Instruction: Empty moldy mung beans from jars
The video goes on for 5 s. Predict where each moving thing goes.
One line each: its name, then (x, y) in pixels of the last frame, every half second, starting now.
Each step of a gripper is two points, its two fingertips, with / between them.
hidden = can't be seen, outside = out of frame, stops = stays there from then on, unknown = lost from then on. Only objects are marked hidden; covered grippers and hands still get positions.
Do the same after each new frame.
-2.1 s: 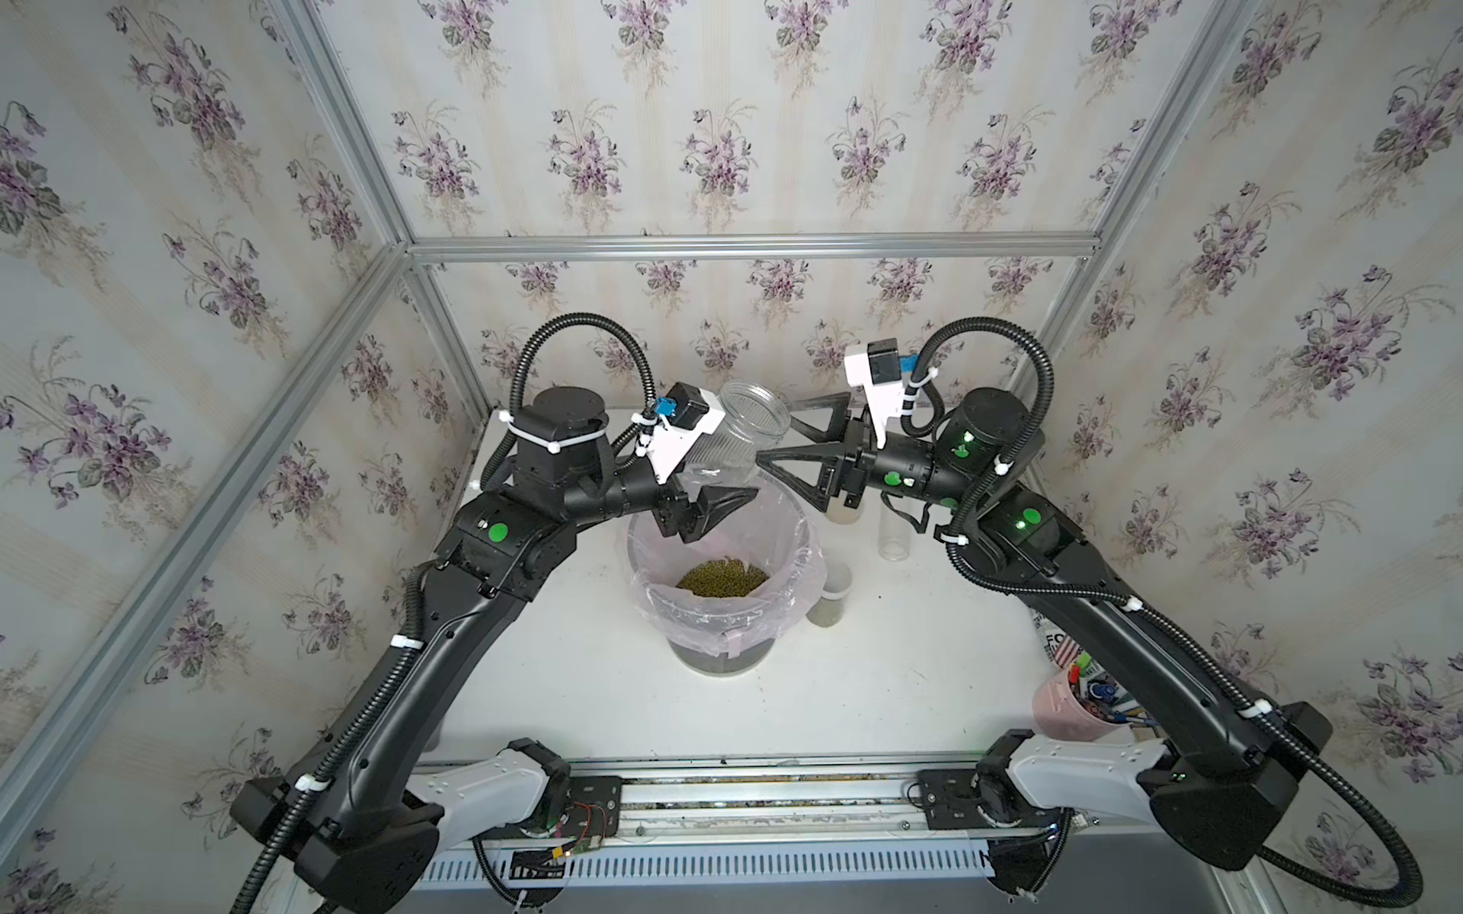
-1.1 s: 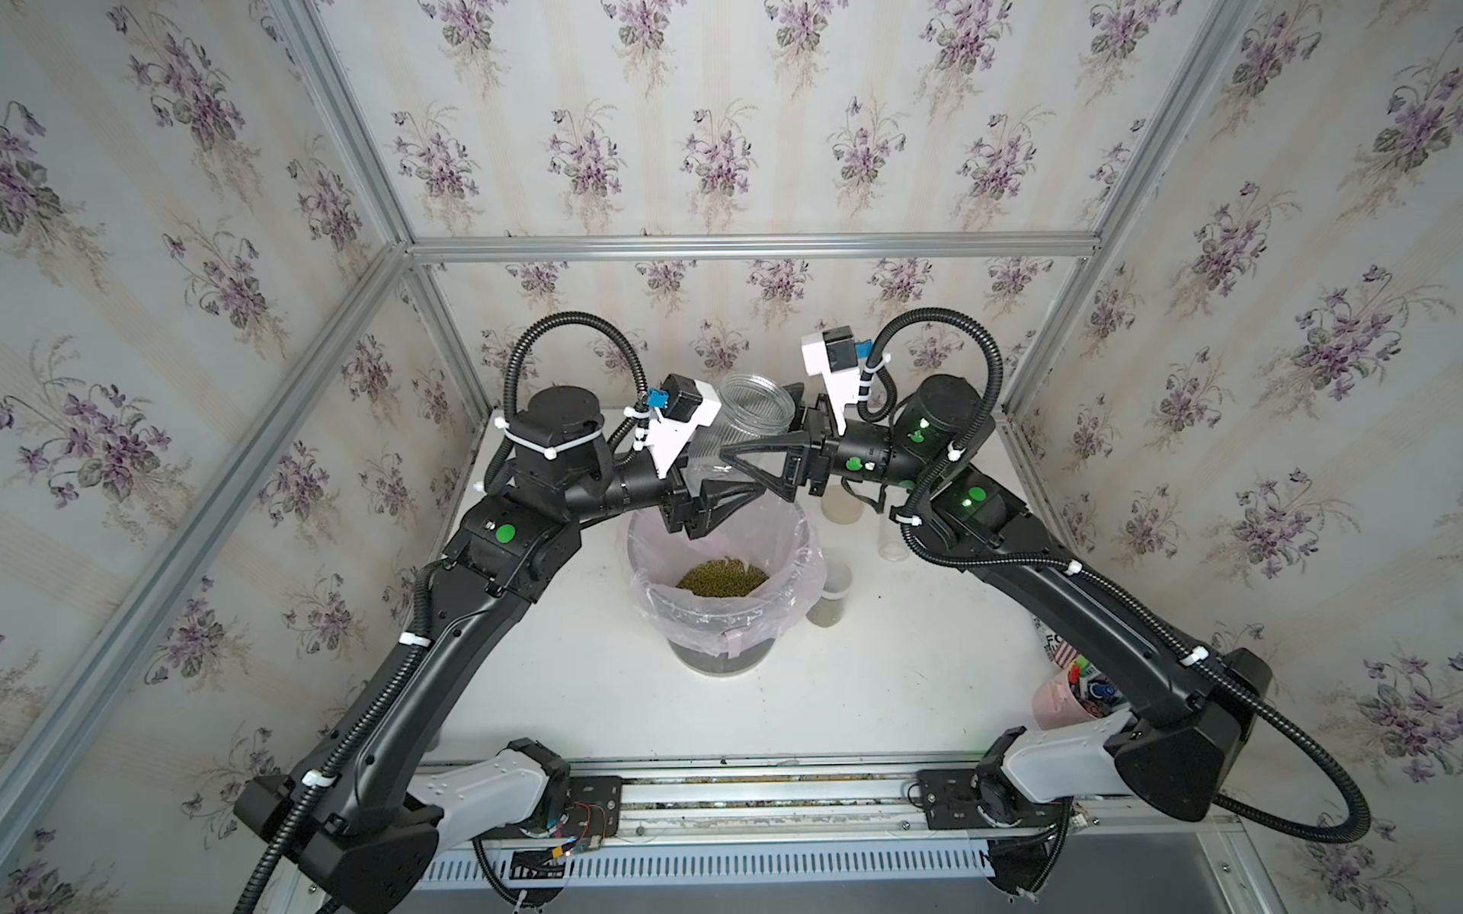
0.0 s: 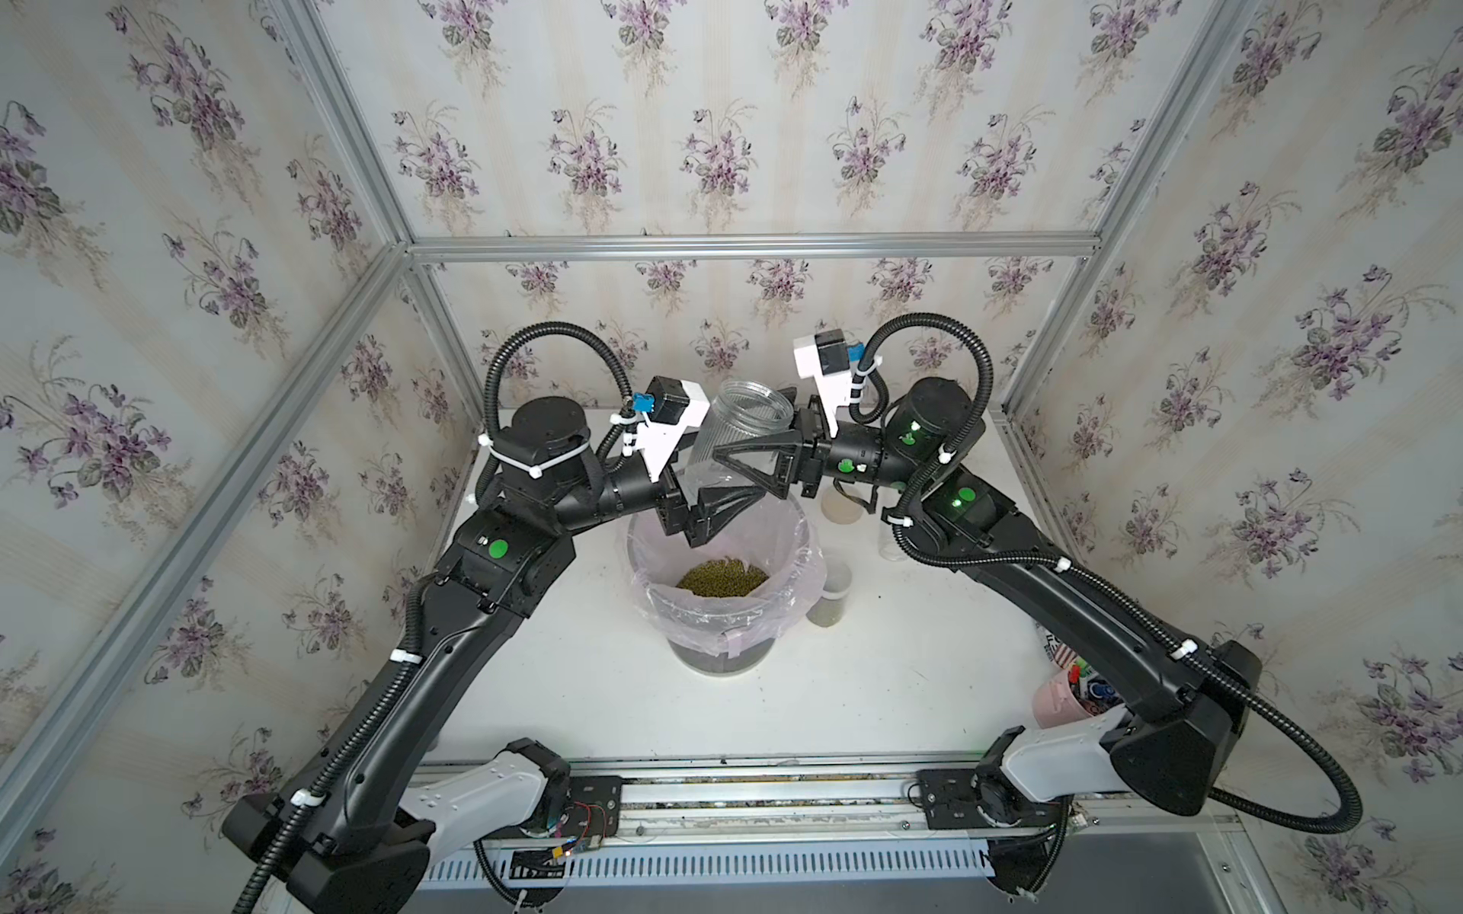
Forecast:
empty clear glass jar: (736, 434) (750, 416) (799, 393) (873, 395) (881, 405) (888, 415) (893, 422) (889, 418) (909, 429) (946, 454) (948, 471)
robot's left gripper: (728, 425)/(763, 489) (696, 426)/(743, 486) (569, 420)/(647, 432) (523, 445)/(606, 445) (526, 457)/(605, 458) stops
robot's right gripper: (718, 446)/(723, 410) (725, 420)/(743, 385) (762, 385)/(804, 361) (848, 378)/(901, 371) (894, 401)/(945, 406) (896, 412)/(944, 419) (875, 399)/(920, 403) (860, 385)/(901, 390) (892, 391)/(934, 400) (947, 427)/(990, 442) (953, 427)/(995, 443)

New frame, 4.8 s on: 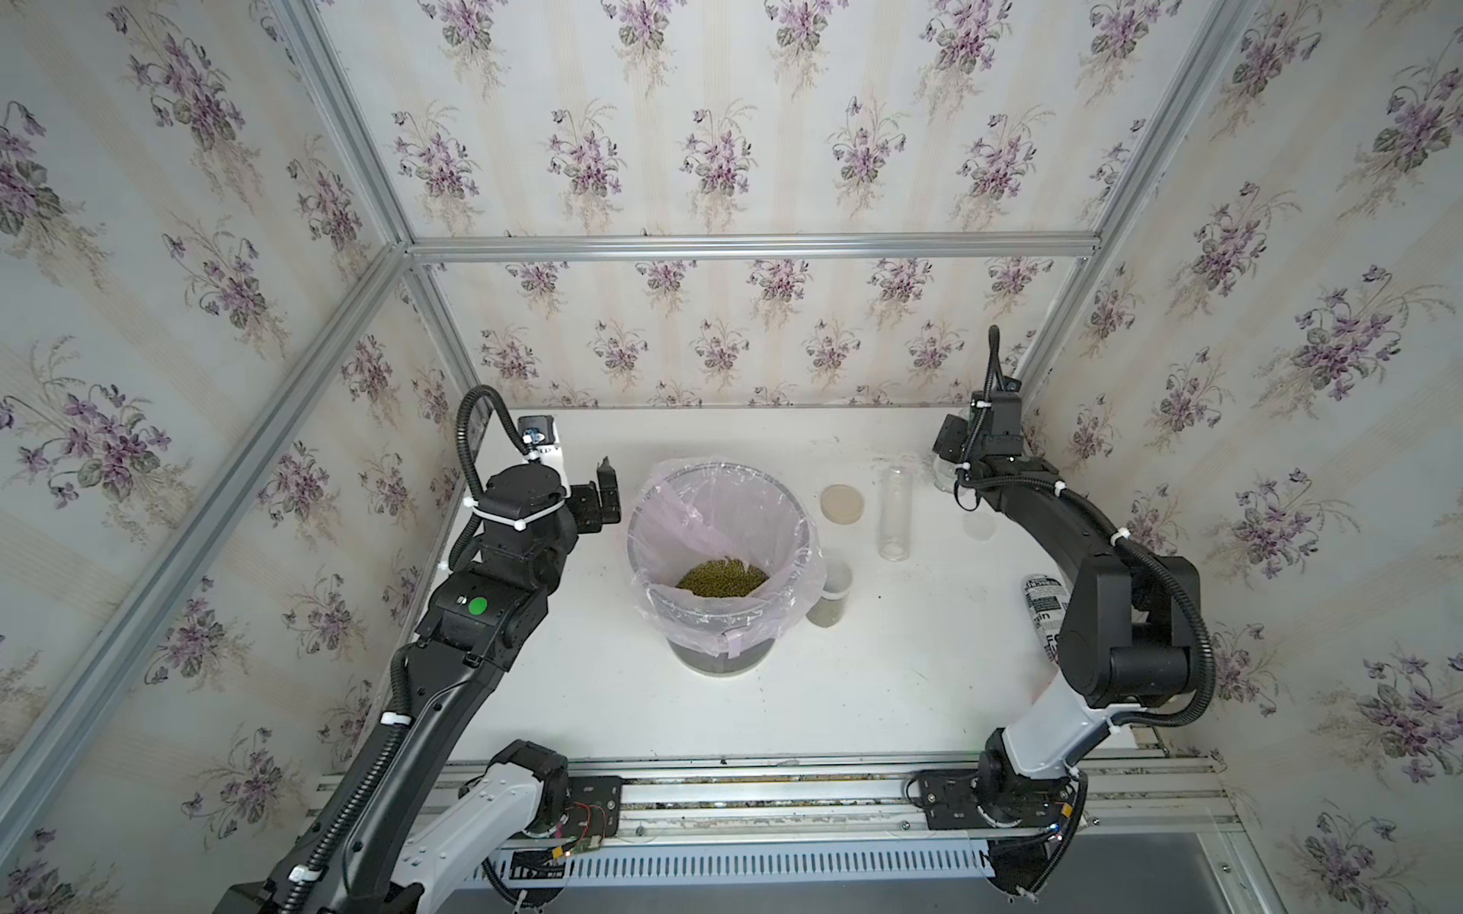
empty clear glass jar: (951, 464) (944, 482) (942, 499) stops
robot's right gripper: (952, 429)/(994, 445) (930, 457)/(970, 470) (926, 478)/(966, 489) (923, 487)/(963, 497) (922, 490)/(962, 499) (925, 498)/(965, 506) (923, 498)/(973, 507) (928, 484)/(981, 496) (936, 451)/(992, 463) (957, 442)/(1017, 465) (951, 423)/(1006, 449)

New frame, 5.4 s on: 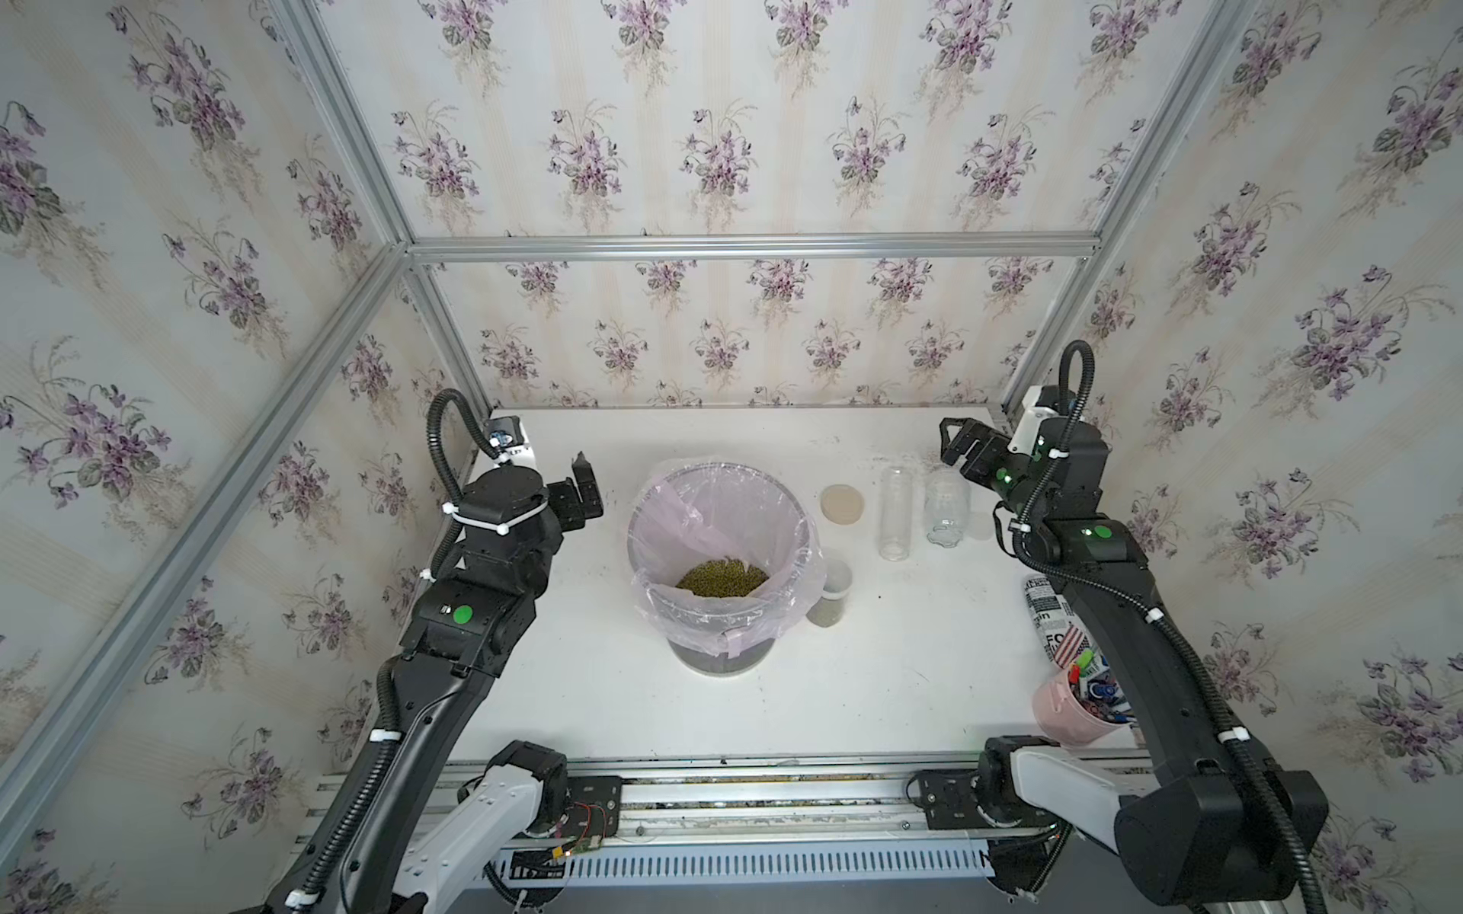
robot's right gripper: (948, 423)/(999, 447) (944, 420)/(995, 443) (924, 421)/(977, 441) (880, 456)/(932, 464) (859, 517)/(910, 519) (831, 555)/(883, 554) (814, 570)/(866, 566) (812, 575)/(864, 572) (805, 579)/(856, 574) (809, 583)/(859, 577) (814, 588)/(860, 582)

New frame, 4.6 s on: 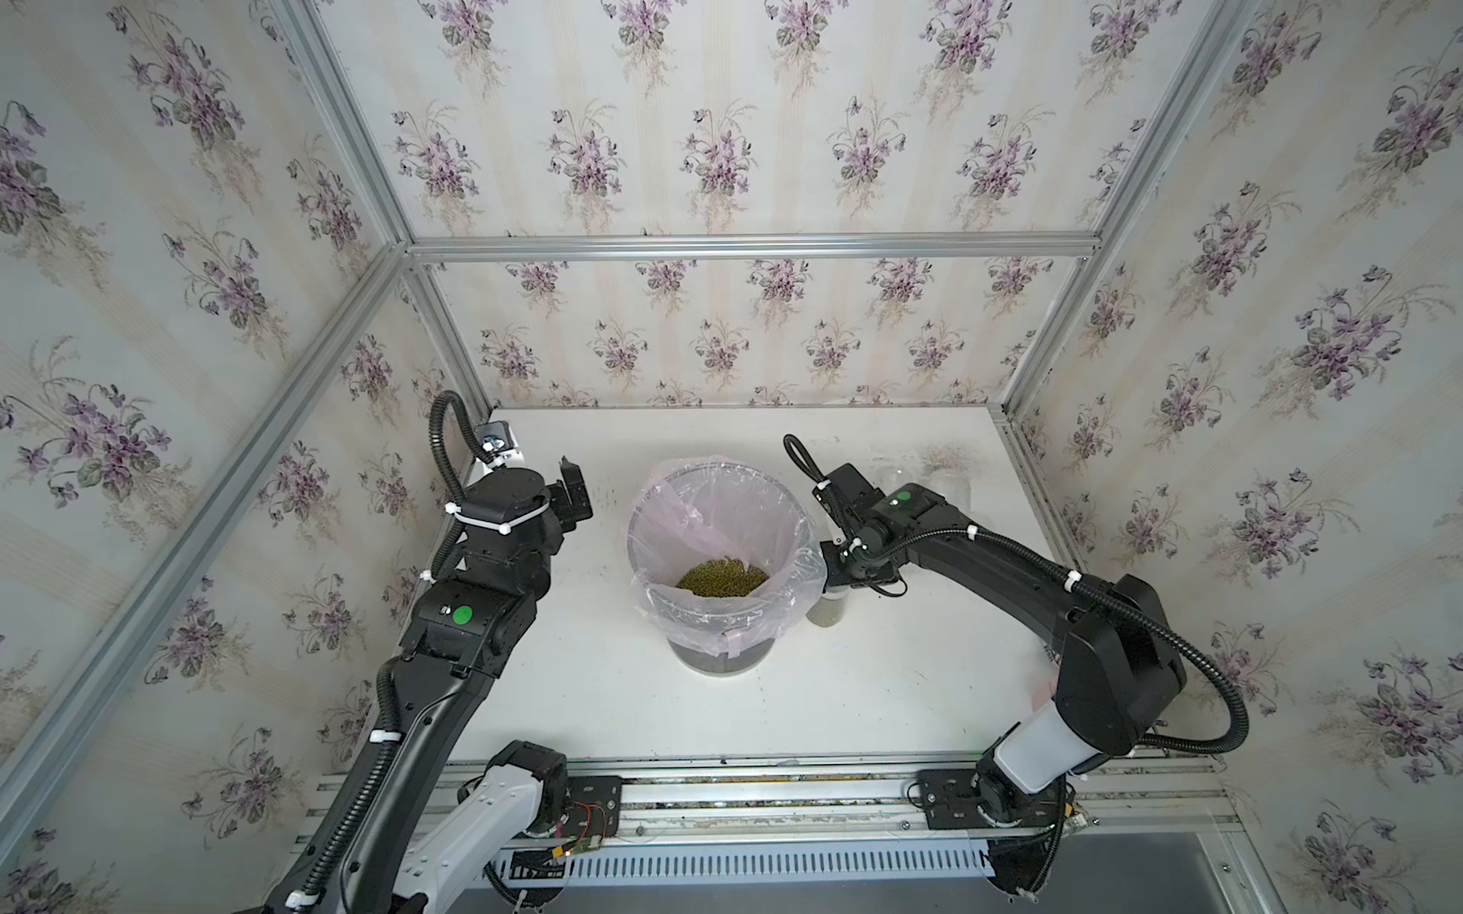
clear jar with mung beans: (830, 590) (830, 590) (832, 590) (832, 589) (836, 579) (839, 569) (842, 559) (845, 549) (846, 532) (850, 513) (855, 491)
robot's right gripper: (810, 584)/(859, 577) (815, 589)/(861, 582) (820, 588)/(857, 583) (821, 588)/(855, 583) (823, 583)/(857, 578) (833, 569)/(867, 566) (835, 552)/(868, 550) (837, 546)/(870, 545) (834, 528)/(867, 528) (842, 512)/(875, 512) (847, 487)/(880, 488)

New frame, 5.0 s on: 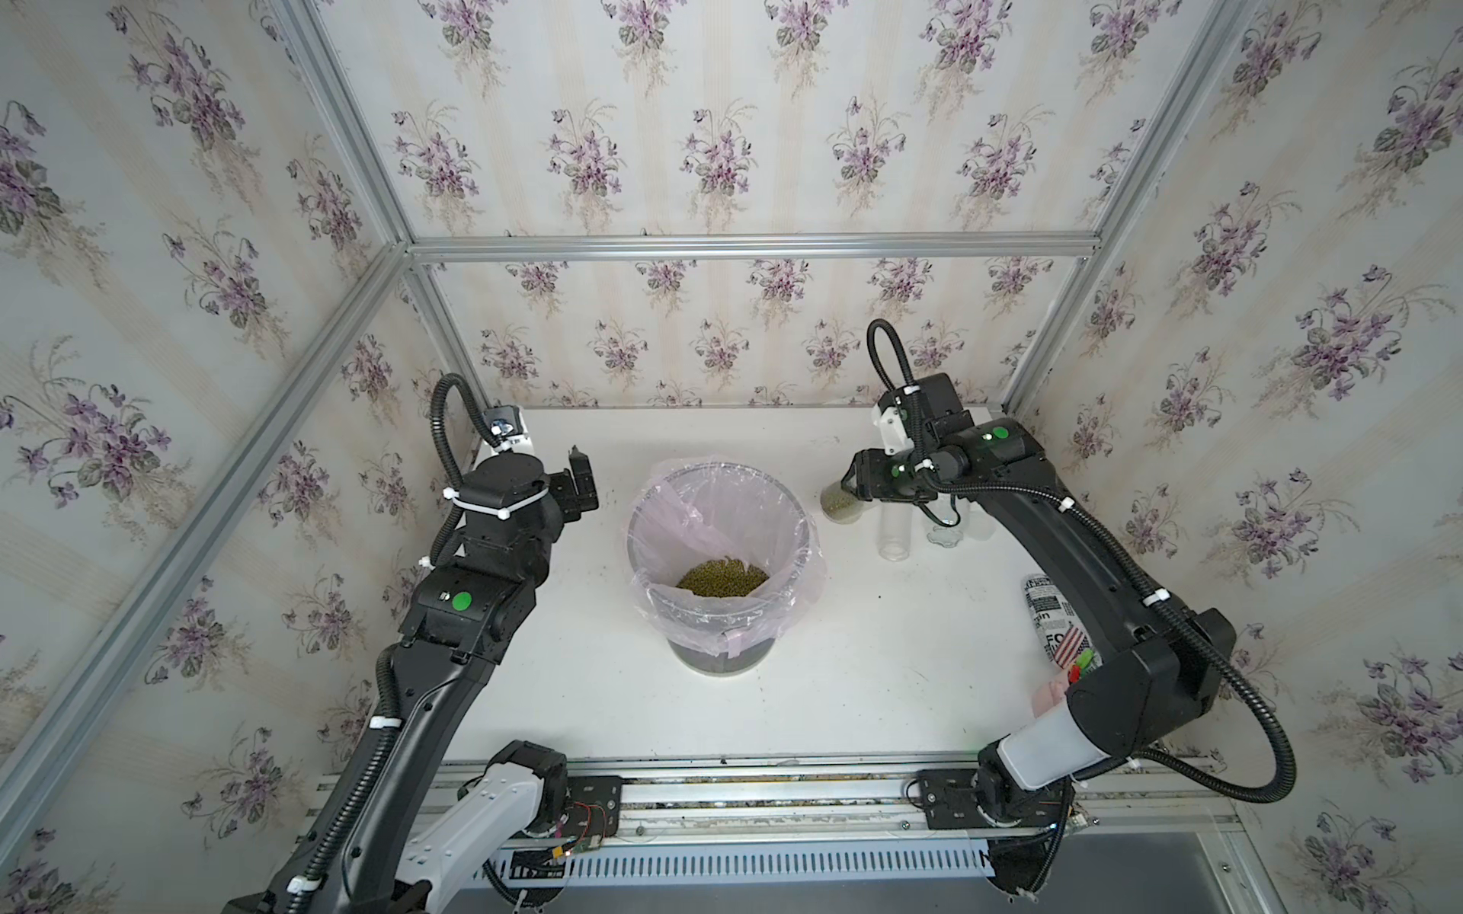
clear jar with mung beans: (855, 489) (860, 462) (853, 434) (843, 419) (837, 407) (834, 400) (828, 397) (816, 397) (795, 410) (772, 439) (751, 470)
robot's left gripper: (496, 465)/(574, 452) (522, 448)/(600, 448) (586, 431)/(654, 449) (613, 429)/(675, 463) (637, 433)/(693, 481) (632, 432)/(689, 482) (633, 432)/(690, 485) (662, 434)/(711, 500) (678, 443)/(718, 516) (695, 448)/(729, 523) (697, 443)/(731, 517)
robot's right gripper: (848, 485)/(881, 487) (853, 457)/(886, 461) (850, 430)/(882, 433) (845, 408)/(875, 411) (839, 393)/(868, 395) (839, 394)/(867, 397) (836, 391)/(861, 394) (826, 390)/(849, 391) (804, 407)/(825, 406) (783, 440)/(803, 436) (759, 467)/(779, 460)

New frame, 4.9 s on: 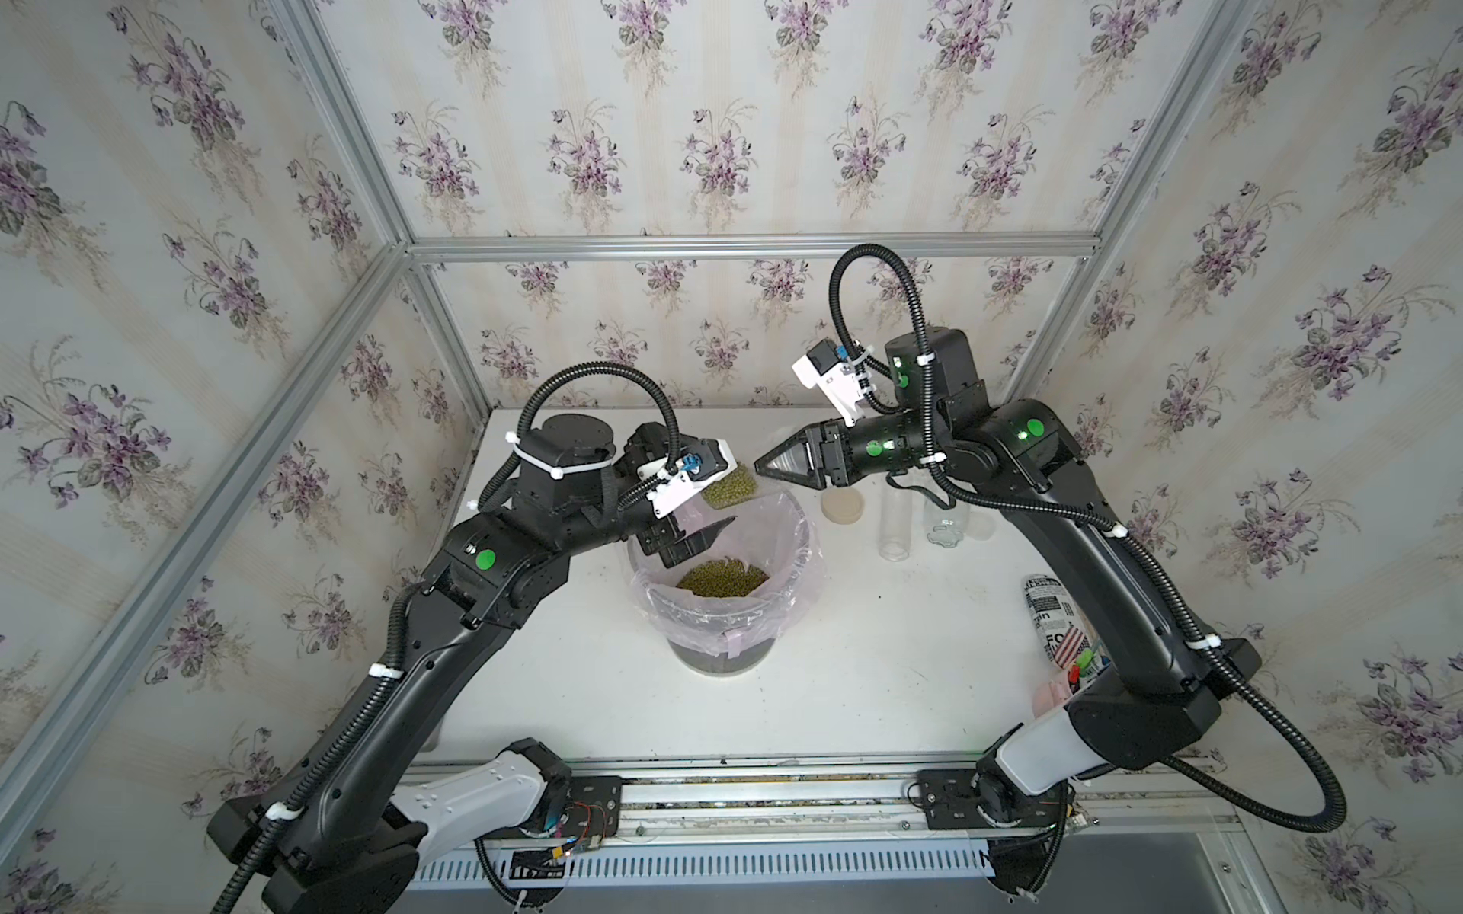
robot's left gripper: (697, 442)/(731, 517) (703, 444)/(736, 518) (702, 446)/(736, 519) (708, 455)/(735, 518) (709, 459)/(735, 521) stops
robot's right gripper: (761, 465)/(781, 459) (747, 477)/(766, 469) (742, 480)/(759, 470) (740, 485)/(757, 475) (737, 485)/(752, 473) (738, 485)/(752, 472) (738, 486)/(753, 472) (738, 485)/(753, 471) (738, 486)/(756, 468) stops

